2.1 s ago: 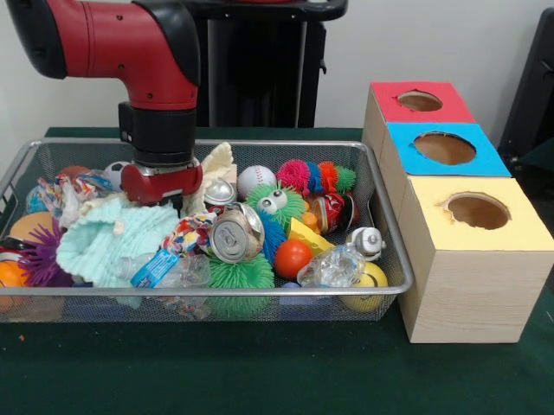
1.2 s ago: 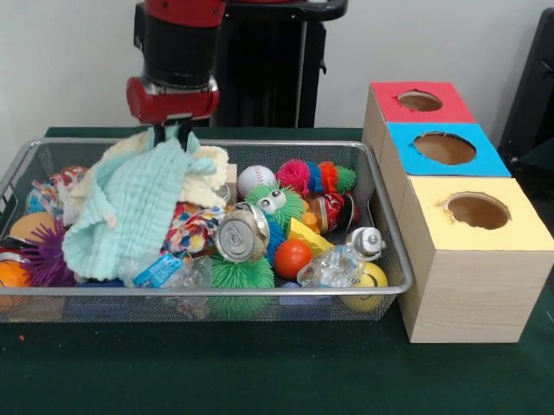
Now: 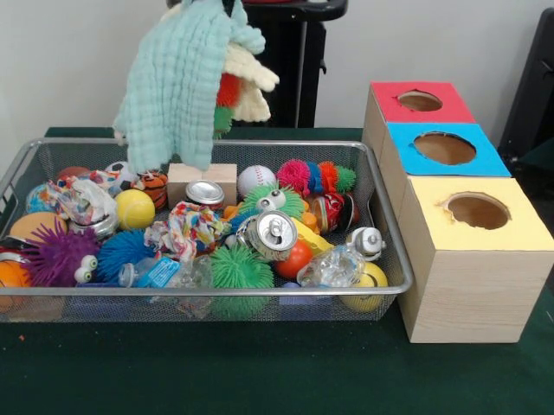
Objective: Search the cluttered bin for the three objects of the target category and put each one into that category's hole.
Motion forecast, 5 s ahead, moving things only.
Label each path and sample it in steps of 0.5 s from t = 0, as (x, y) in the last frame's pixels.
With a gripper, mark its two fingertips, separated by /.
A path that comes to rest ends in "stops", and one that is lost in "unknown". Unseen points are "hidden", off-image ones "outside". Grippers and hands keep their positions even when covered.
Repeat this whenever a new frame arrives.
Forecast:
mint green cloth: (180, 82) (169, 57) (175, 48) (212, 49) (276, 83) (313, 147) (286, 191) (260, 213) (253, 218) stops
cream cloth: (215, 71) (209, 49) (220, 39) (254, 39) (300, 68) (324, 123) (305, 164) (286, 189) (279, 193) stops
spiky rubber caterpillar toy: (222, 93) (218, 64) (231, 47) (269, 47) (327, 81) (360, 145) (334, 189) (306, 213) (298, 208) (294, 202) (296, 208)
gripper: (207, 37)/(199, 36) (199, 0)/outside outside outside (316, 21)/(310, 20) (337, 100)/(331, 100) (313, 145)/(307, 146) (278, 177)/(273, 178) (271, 182)/(246, 187) (260, 180)/(236, 184) (246, 144)/(217, 147)

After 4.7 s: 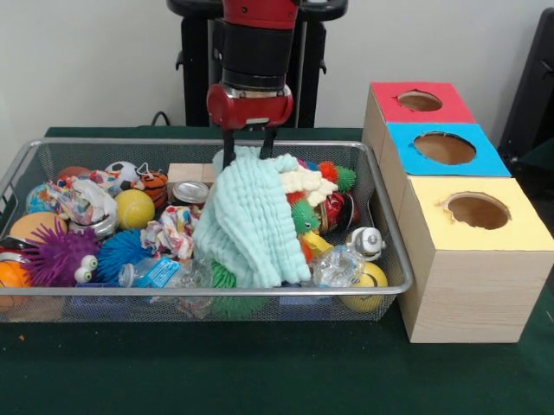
spiky rubber caterpillar toy: (293, 202) (297, 212) (298, 214) stops
striped plush tiger: (151, 188) (151, 188) (151, 188) (151, 188) (151, 188) (157, 190) (163, 193) (166, 198) (164, 202) (169, 203) (169, 200)
wooden cube: (185, 183) (185, 183) (185, 183) (185, 183) (185, 183) (193, 185) (200, 187) (204, 189) (204, 189) (207, 189) (209, 189)
yellow tennis ball: (134, 210) (134, 210) (134, 210) (134, 210) (134, 210) (135, 211) (136, 211) (136, 213) (134, 218) stops
gripper: (258, 174)/(233, 178) (237, 124)/(206, 126) (213, 96)/(180, 99) (164, 127)/(132, 130) (137, 156)/(108, 160) (165, 180)/(139, 186) (184, 187)/(159, 193) (179, 191)/(153, 197) (174, 203)/(147, 210) (182, 227)/(155, 234) (188, 228)/(162, 235)

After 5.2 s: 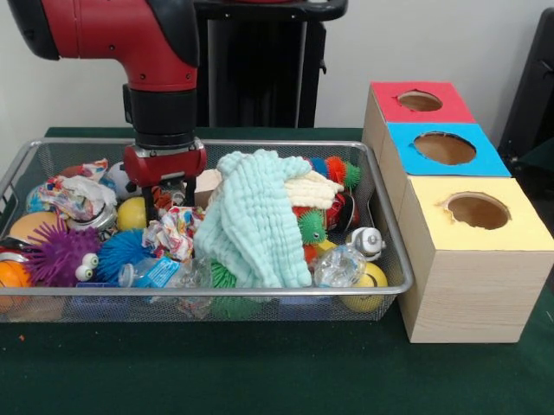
gripper: (183, 224)/(157, 231) (180, 216)/(155, 221) (162, 211)/(162, 211) (157, 207)/(157, 207) (153, 174)/(153, 174) (147, 147)/(147, 147) (156, 146)/(146, 147) (163, 145)/(132, 147) (150, 149)/(119, 151) (173, 175)/(146, 180) (208, 187)/(184, 194)

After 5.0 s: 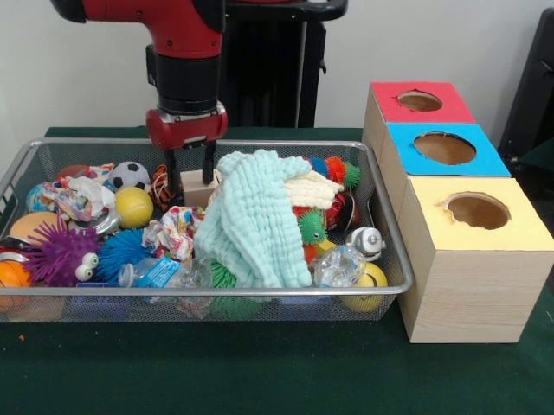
striped plush tiger: (164, 188) (161, 188) (152, 182) stops
wooden cube: (200, 189) (194, 190) (179, 189) stops
small soccer ball: (130, 180) (129, 180) (118, 179) stops
gripper: (201, 185)/(176, 192) (203, 187)/(179, 194) (180, 186)/(154, 192) (163, 181)/(136, 186) (174, 168)/(146, 174) (178, 166)/(151, 172) (172, 169)/(145, 174) (175, 174)/(149, 181) (174, 175)/(148, 182) stops

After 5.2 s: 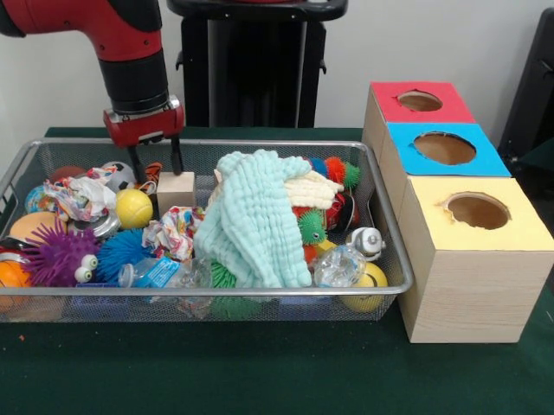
striped plush tiger: (150, 183) (149, 183) (149, 182) (149, 182) (150, 184) (146, 186) (137, 187) (133, 187) (138, 181) (158, 157) (174, 110)
yellow tennis ball: (132, 209) (132, 209) (132, 209) (132, 209) (132, 209) (132, 210) (134, 211) (137, 212) (140, 213) (149, 216) (149, 216)
small soccer ball: (117, 179) (117, 179) (117, 179) (117, 179) (116, 179) (110, 181) (105, 183) (105, 184) (109, 184) (128, 182) (134, 182)
gripper: (173, 177)/(146, 185) (165, 165)/(138, 173) (151, 150)/(123, 158) (157, 163)/(131, 172) (171, 180)/(147, 189) (161, 192)/(136, 202) (152, 202)/(129, 210) (139, 206)/(134, 208) (142, 200)/(137, 202) (159, 161)/(154, 162) (176, 115)/(170, 115)

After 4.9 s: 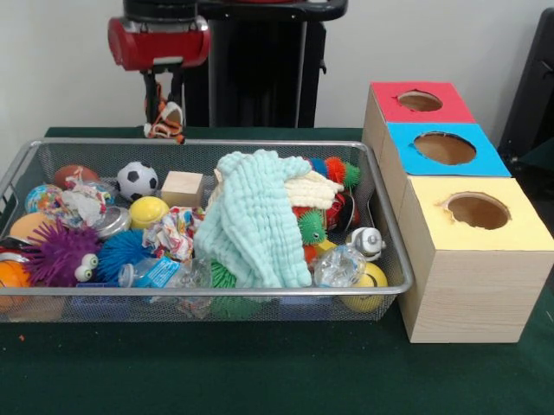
striped plush tiger: (164, 116) (227, 92) (311, 86) (346, 88) (353, 82) (369, 74) (384, 68) (390, 70) (393, 73) (394, 74) (400, 75)
gripper: (167, 124)/(161, 125) (241, 95)/(236, 95) (321, 97)/(317, 98) (352, 98)/(348, 99) (353, 89)/(349, 89) (377, 81)/(373, 82) (388, 74)/(384, 75) (391, 78)/(387, 78) (393, 82)/(389, 82) (395, 83)/(391, 83) (402, 84)/(397, 84)

